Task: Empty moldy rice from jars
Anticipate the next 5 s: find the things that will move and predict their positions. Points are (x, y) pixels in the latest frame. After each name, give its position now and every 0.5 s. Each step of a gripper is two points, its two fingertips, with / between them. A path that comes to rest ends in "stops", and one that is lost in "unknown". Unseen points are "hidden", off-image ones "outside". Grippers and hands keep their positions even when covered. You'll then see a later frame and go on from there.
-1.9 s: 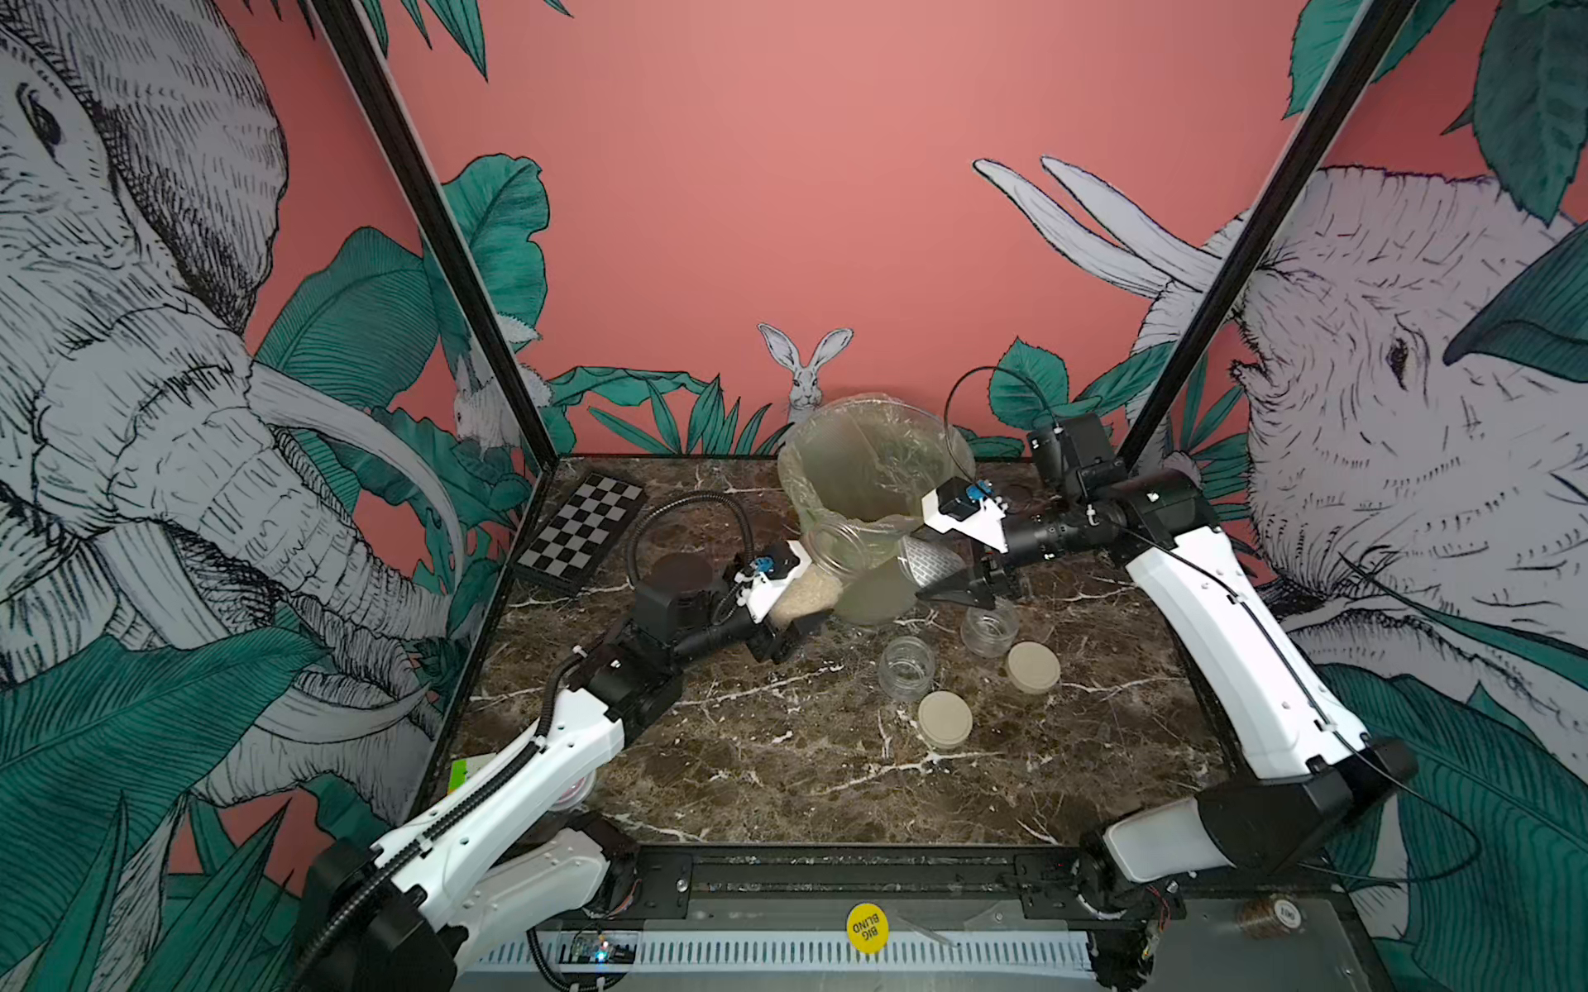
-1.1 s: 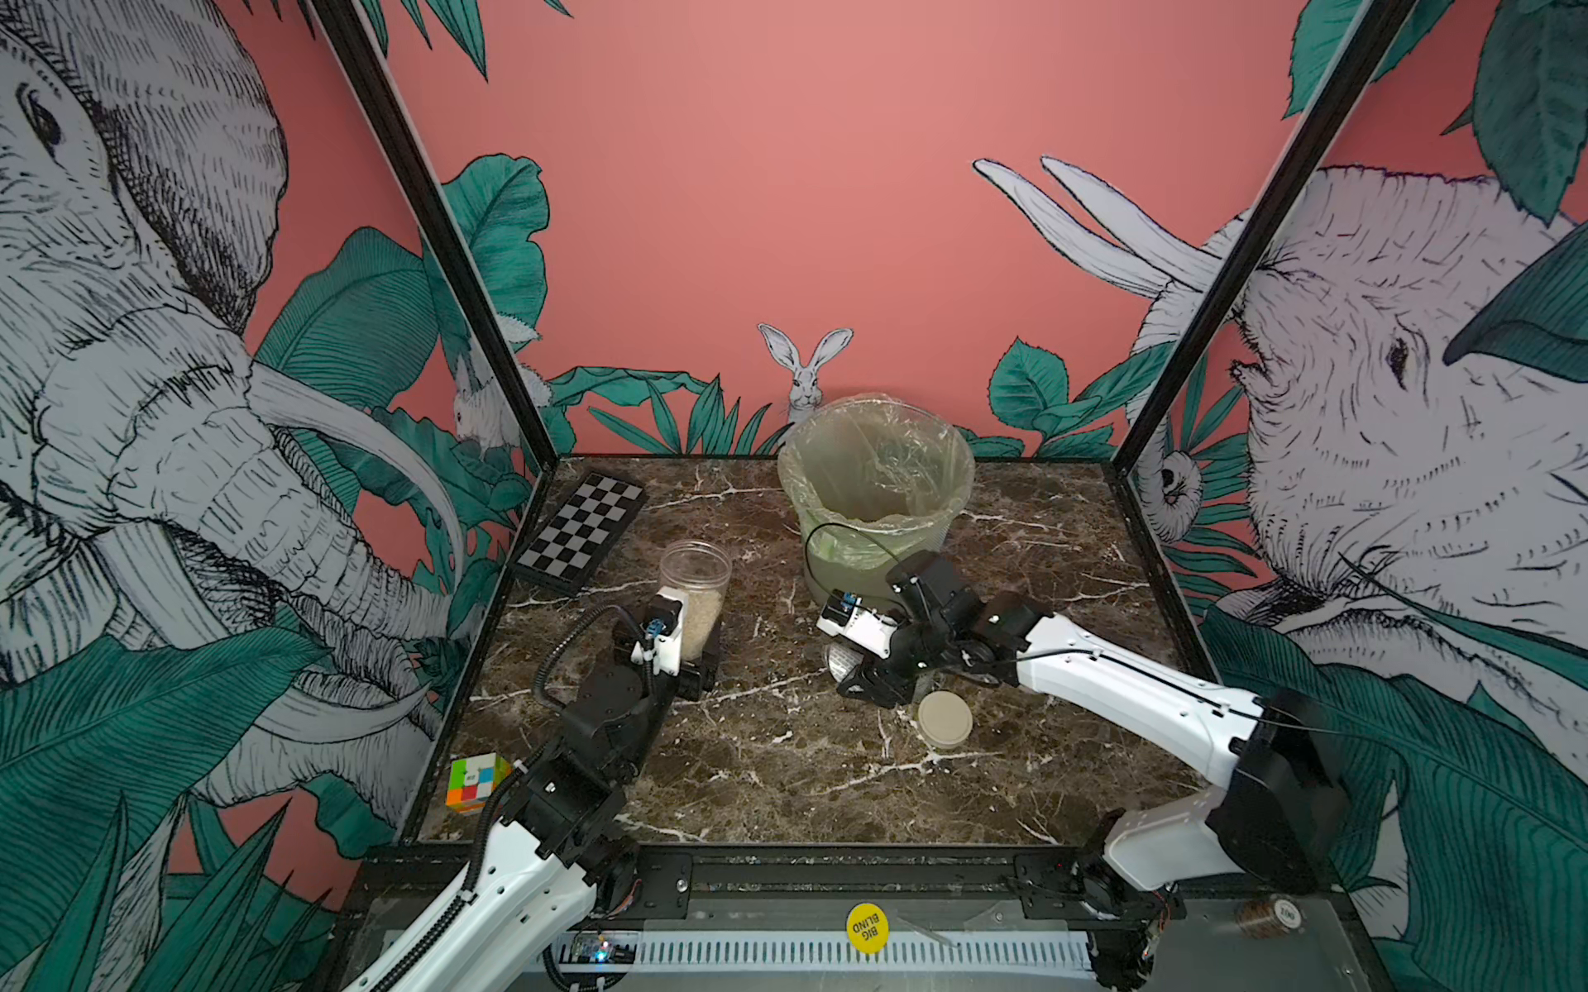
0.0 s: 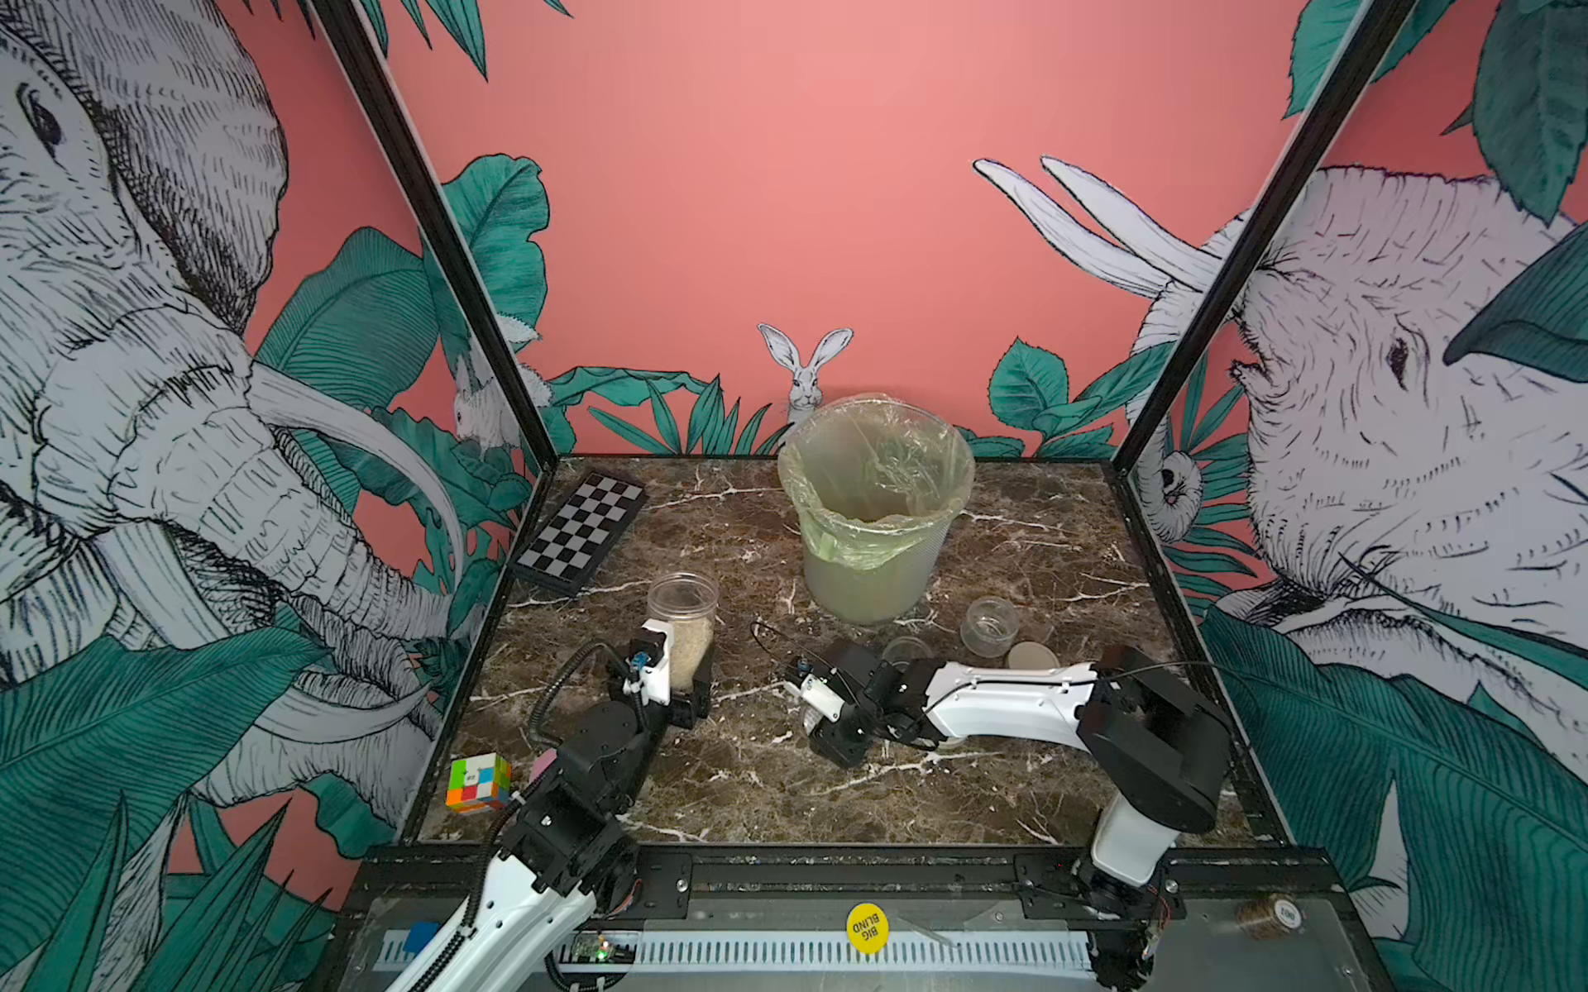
clear plastic rice jar: (680, 627) (680, 627) (680, 624) (687, 596) (730, 533) (803, 470) (846, 455) (859, 457) stops
robot's left gripper: (658, 631)/(711, 644) (658, 631)/(711, 644) (659, 630)/(712, 644) (663, 612)/(717, 627) (698, 532)/(753, 557) (777, 462)/(825, 498) (828, 449)/(868, 488) (836, 444)/(875, 482) (850, 447)/(886, 486) stops
robot's right gripper: (813, 750)/(832, 723) (800, 758)/(835, 713) (799, 742)/(837, 697) (792, 690)/(835, 645) (848, 607)/(902, 581) (901, 546)/(956, 539) (911, 476)/(943, 494) (885, 462)/(912, 483) (875, 443)/(905, 451) (856, 433)/(888, 438) (849, 427)/(880, 432)

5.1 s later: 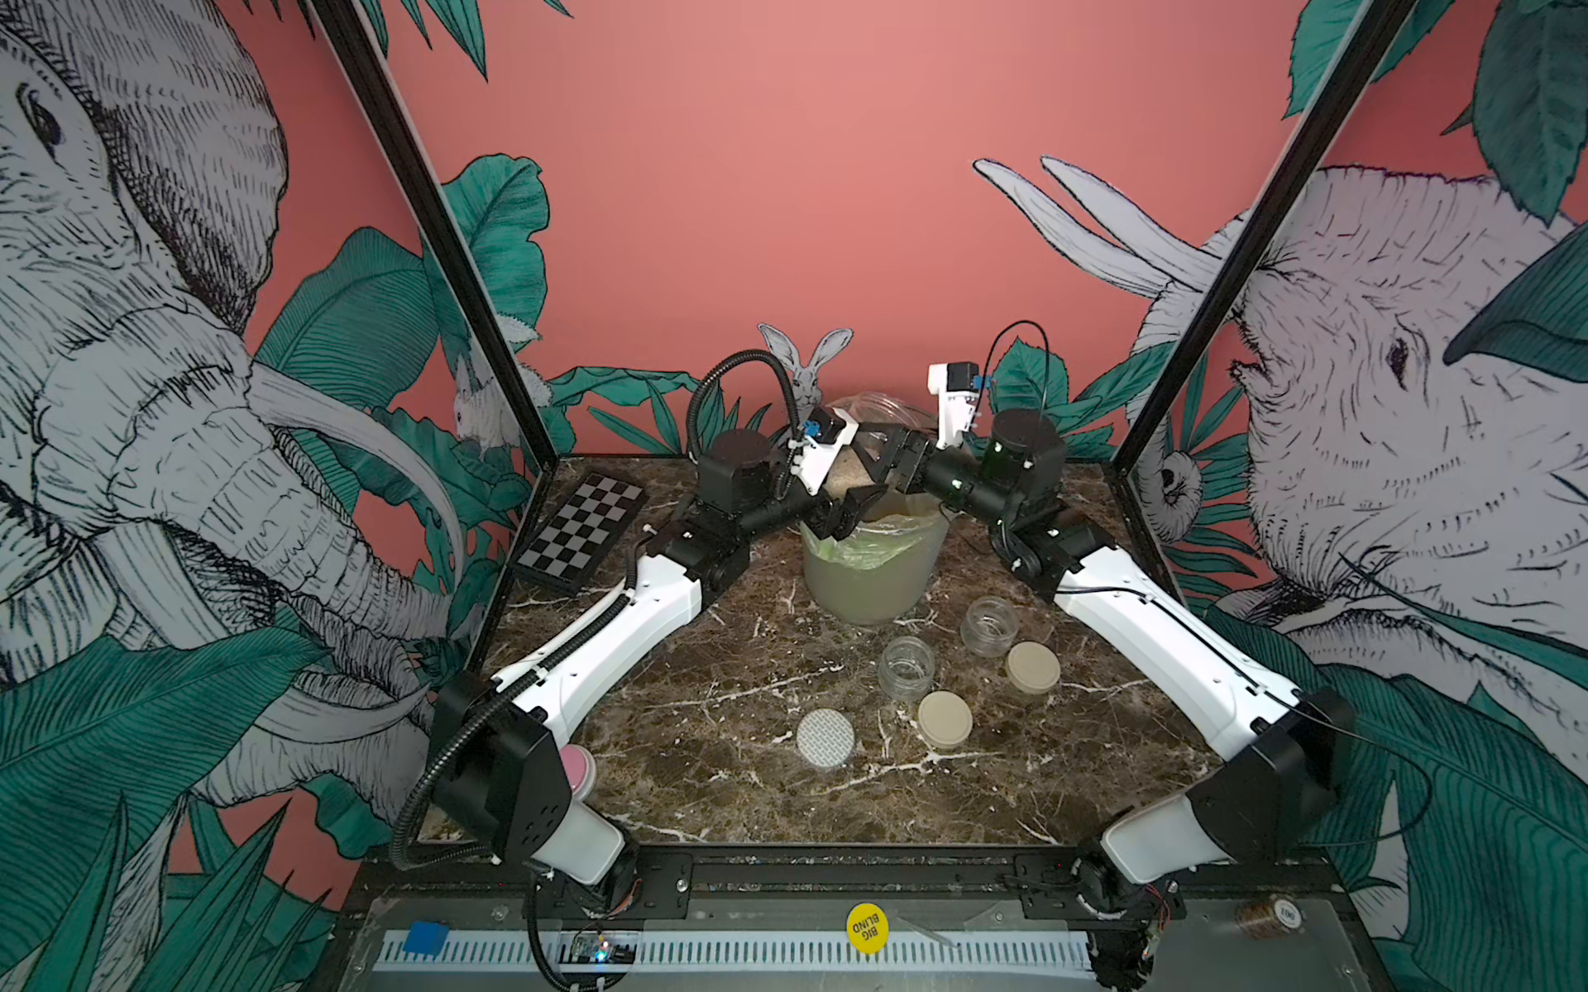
clear plastic rice jar: (866, 451) (866, 451) (875, 435) (883, 419) (869, 416) (855, 413) (841, 409) stops
robot's left gripper: (851, 451)/(886, 488) (849, 452)/(888, 490) (850, 439)/(895, 487) (805, 435)/(863, 459) (811, 470)/(854, 459) (818, 470)/(854, 450) (814, 467)/(846, 441) (817, 453)/(846, 425) (827, 438)/(854, 410) (820, 424)/(844, 394) (818, 409)/(843, 379)
robot's right gripper: (848, 429)/(878, 433) (850, 428)/(879, 432) (864, 419)/(896, 429) (889, 379)/(913, 404) (898, 374)/(914, 409) (854, 385)/(869, 421) (857, 377)/(868, 415) (864, 369)/(867, 409) stops

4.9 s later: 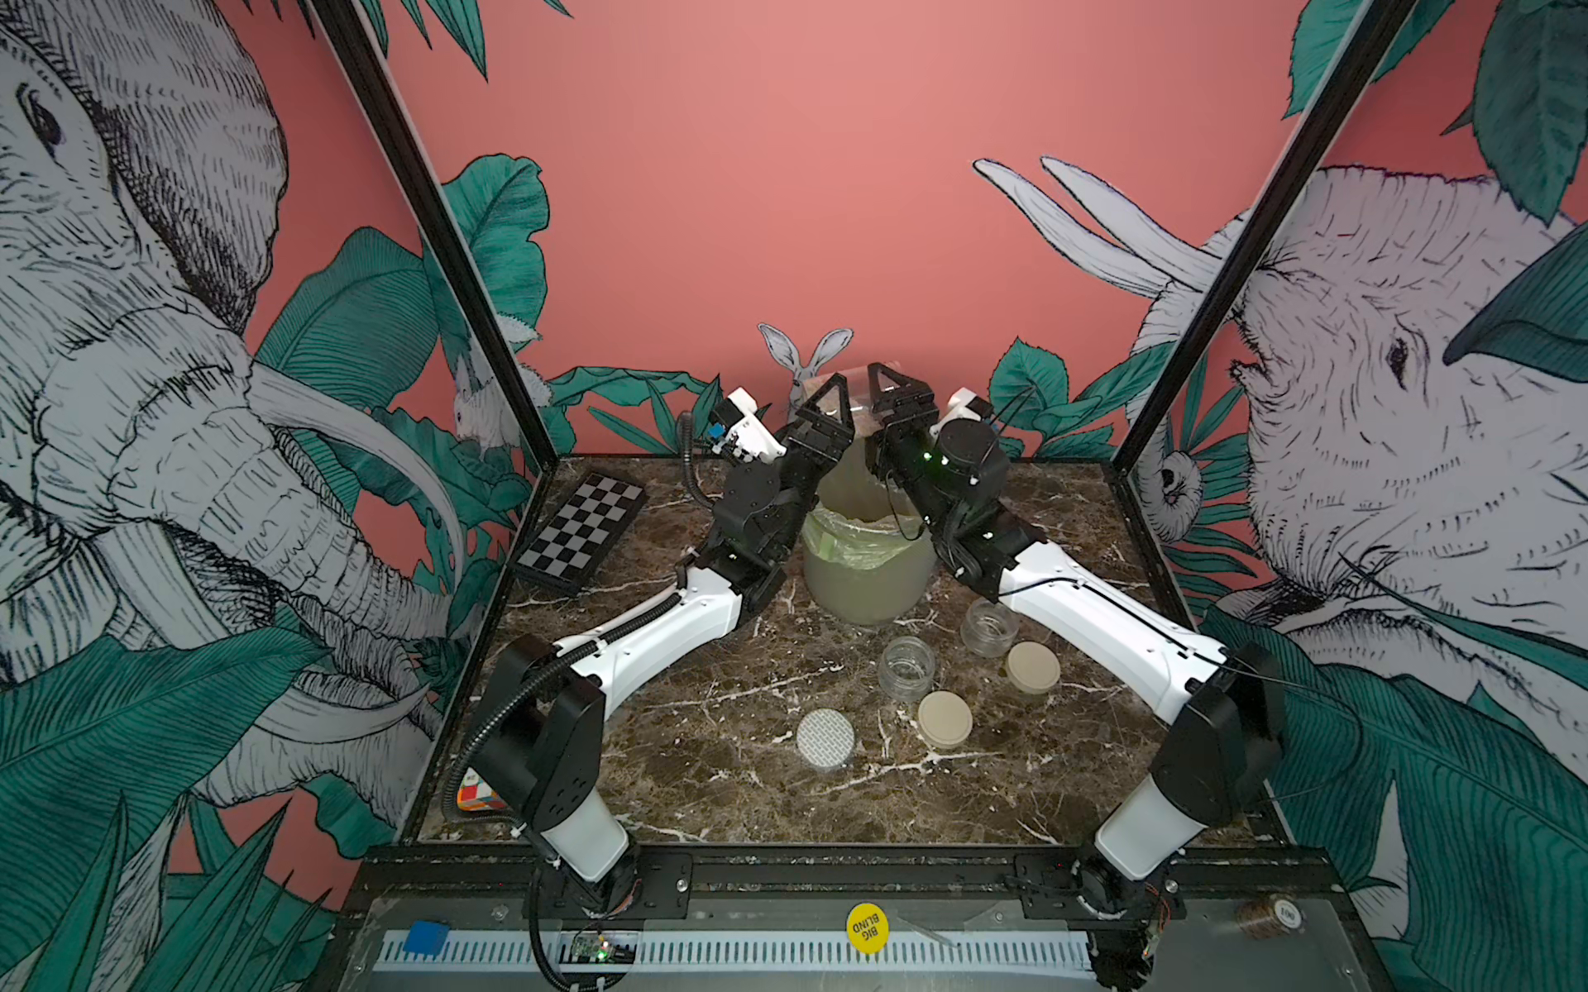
clear plastic rice jar: (846, 402) (848, 400) (847, 405) (849, 408) (849, 413) (849, 419) (852, 436) (855, 429) (850, 422) (845, 424) (856, 438)
robot's left gripper: (817, 410)/(842, 379) (822, 398)/(837, 380) (819, 404)/(834, 383) (817, 404)/(834, 384) (812, 412)/(831, 391) (801, 413)/(821, 393) (799, 425)/(825, 406) (804, 407)/(834, 393) (805, 396)/(839, 388) (809, 390)/(848, 391) (834, 395)/(872, 413)
robot's right gripper: (870, 369)/(864, 409) (872, 369)/(866, 408) (875, 374)/(870, 418) (890, 377)/(887, 433) (898, 403)/(905, 459) (892, 393)/(925, 434) (930, 399)/(964, 434) (983, 414)/(1012, 452) (1006, 445)/(1031, 485) (1017, 463)/(1042, 502) (1007, 484)/(1040, 514)

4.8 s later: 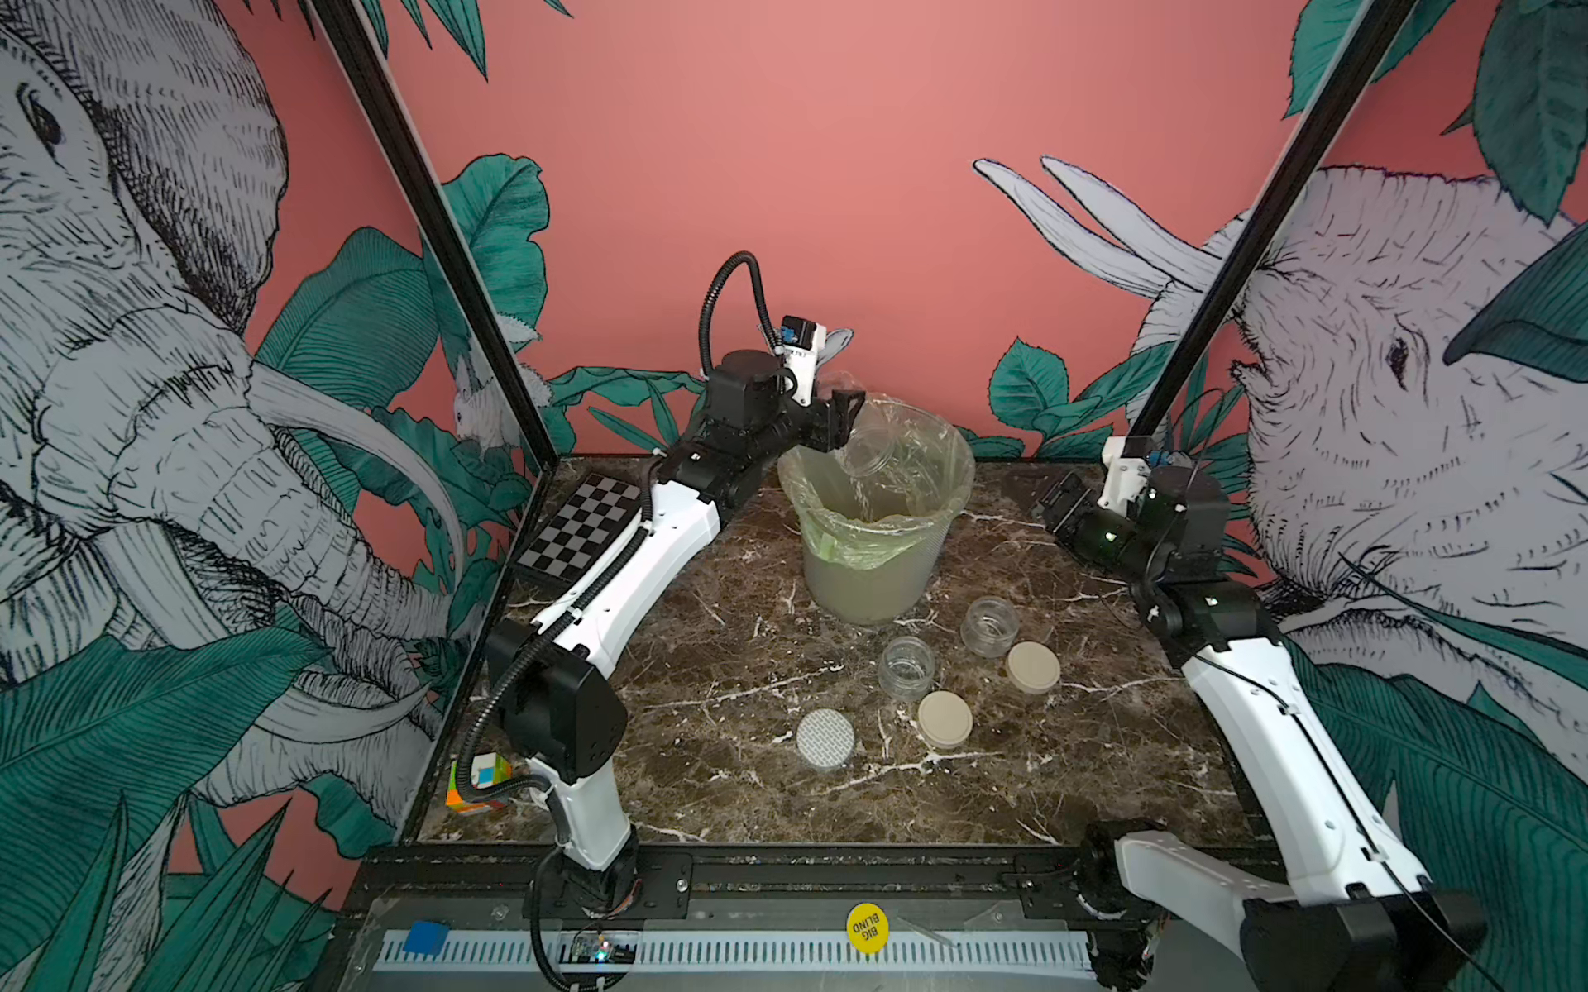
clear plastic rice jar: (846, 427) (872, 454) (863, 466) (871, 450) (878, 433) (876, 420) (868, 409) (863, 392) (858, 382) stops
robot's left gripper: (822, 386)/(861, 397) (867, 400)/(901, 429) (870, 414)/(900, 447) (883, 429)/(912, 463) (857, 394)/(899, 418) (822, 404)/(866, 406) (804, 384)/(844, 376) (805, 377)/(839, 364) (810, 371)/(841, 357) (821, 371)/(849, 357) (826, 370)/(853, 358)
robot's right gripper: (1009, 476)/(1039, 508) (1012, 488)/(1047, 517) (1005, 486)/(1039, 512) (1000, 481)/(1032, 507) (1004, 456)/(1012, 492) (967, 433)/(960, 470) (932, 431)/(923, 468) (907, 408)/(892, 444) (909, 381)/(891, 419) (897, 361)/(880, 400) (901, 339)/(881, 379)

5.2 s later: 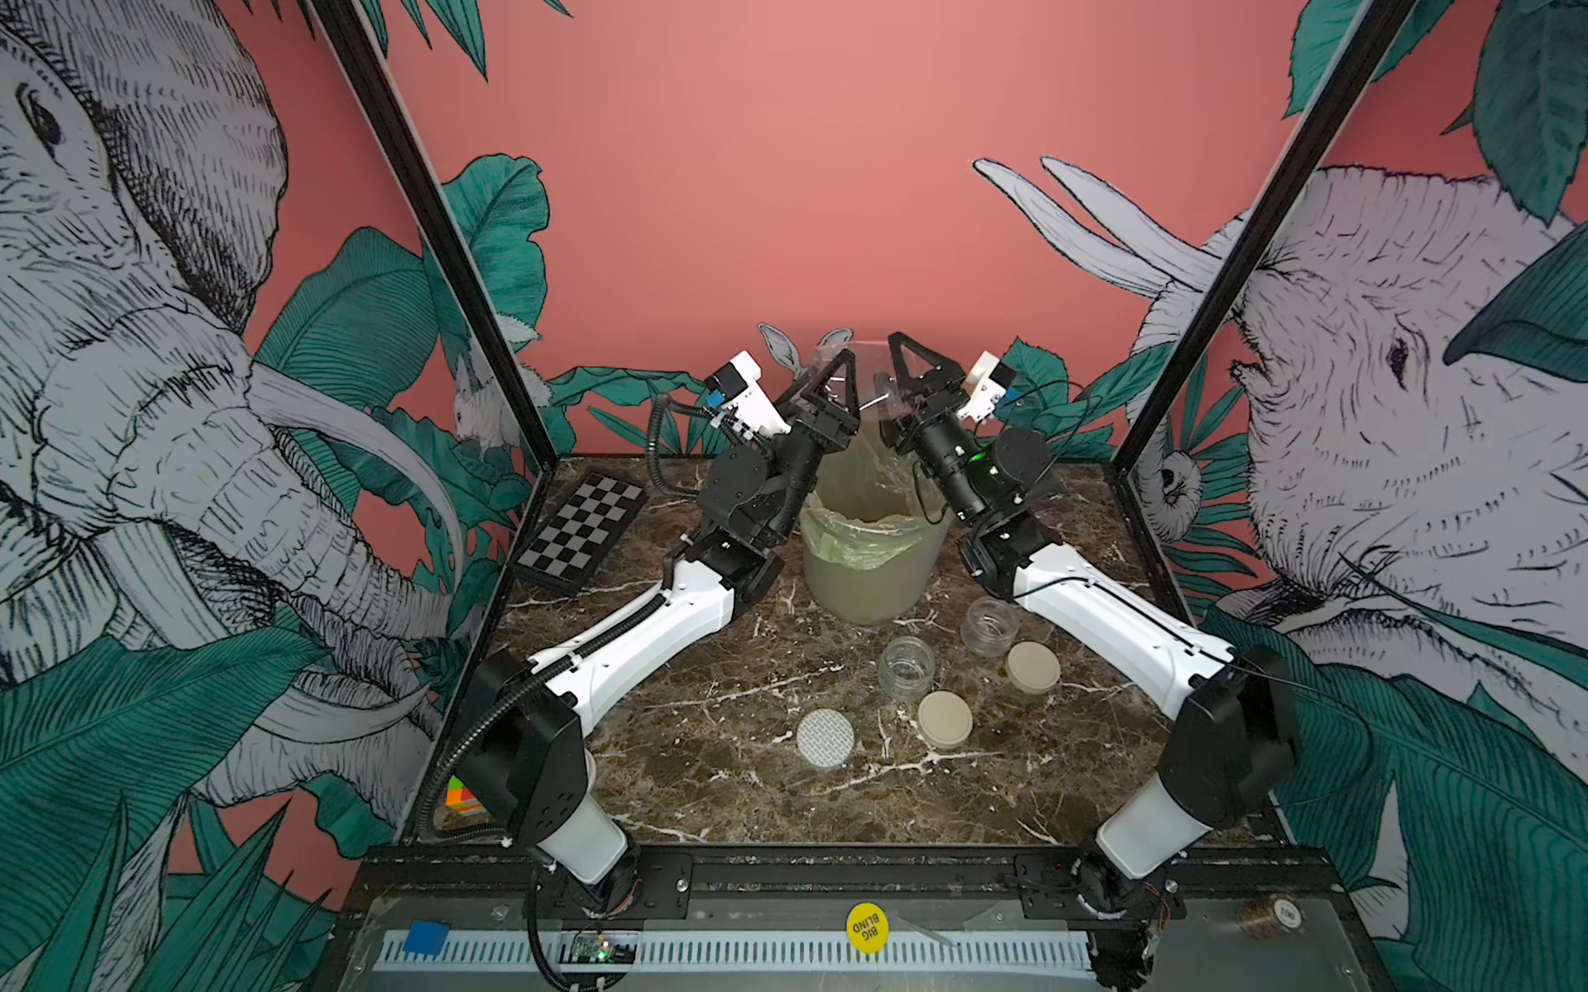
clear plastic rice jar: (856, 377) (856, 377) (850, 374) (846, 370) (850, 386) (843, 451) (837, 524) (814, 579) (788, 633) (775, 642) (772, 646)
robot's left gripper: (824, 369)/(851, 356) (823, 374)/(862, 358) (810, 372)/(856, 355) (746, 360)/(798, 346) (719, 399)/(782, 393) (676, 467)/(743, 463) (628, 537)/(698, 528) (616, 599)/(682, 584) (630, 646)/(689, 628) (639, 669)/(695, 649) (643, 675)/(698, 655)
robot's right gripper: (893, 339)/(876, 375) (886, 344)/(874, 373) (878, 337)/(875, 364) (882, 321)/(888, 345) (857, 336)/(878, 347) (828, 431)/(854, 419) (807, 521)/(822, 486) (776, 630)/(789, 581) (762, 670)/(778, 621) (745, 662)/(767, 619) (744, 666)/(770, 628)

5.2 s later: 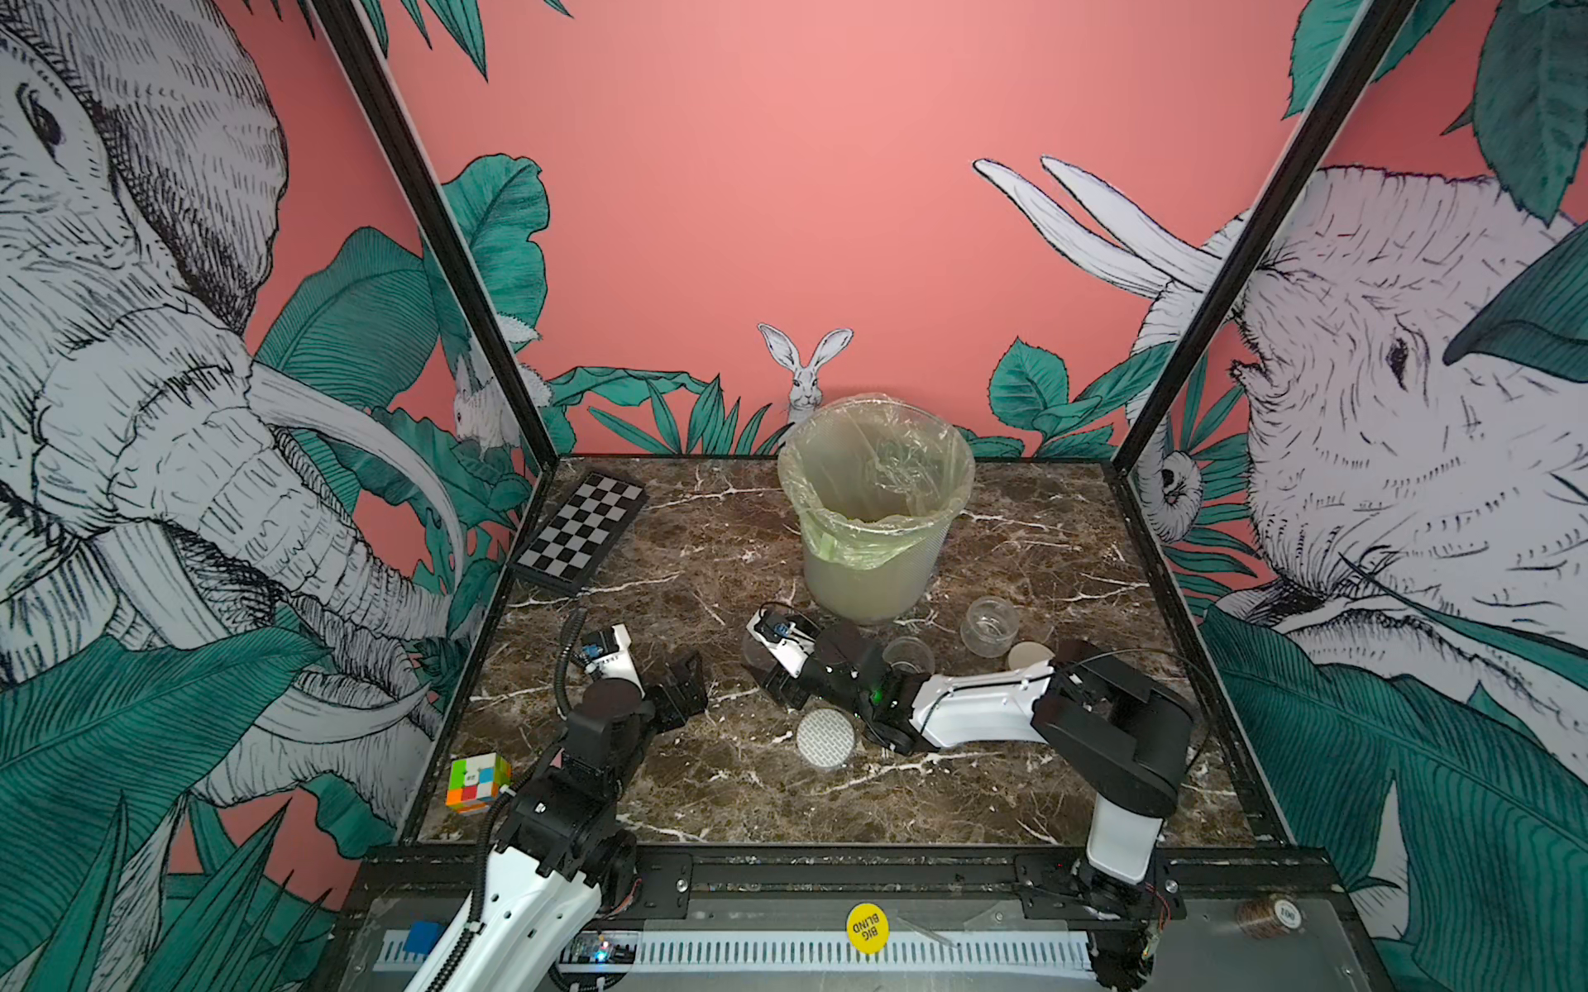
robot's left gripper: (643, 675)/(698, 655) (644, 674)/(699, 655) (642, 674)/(698, 655) (642, 674)/(697, 655) (619, 645)/(681, 627) (612, 612)/(679, 597) (581, 606)/(651, 587) (587, 586)/(652, 574) (608, 571)/(670, 570) (601, 577)/(662, 577) (606, 585)/(665, 586)
robot's right gripper: (744, 664)/(770, 627) (742, 666)/(771, 628) (741, 671)/(779, 623) (740, 671)/(778, 621) (754, 661)/(792, 605) (865, 639)/(914, 605) (976, 617)/(1039, 619) (1034, 577)/(1099, 590) (1028, 579)/(1092, 582) (1022, 584)/(1085, 582) (1014, 604)/(1074, 600)

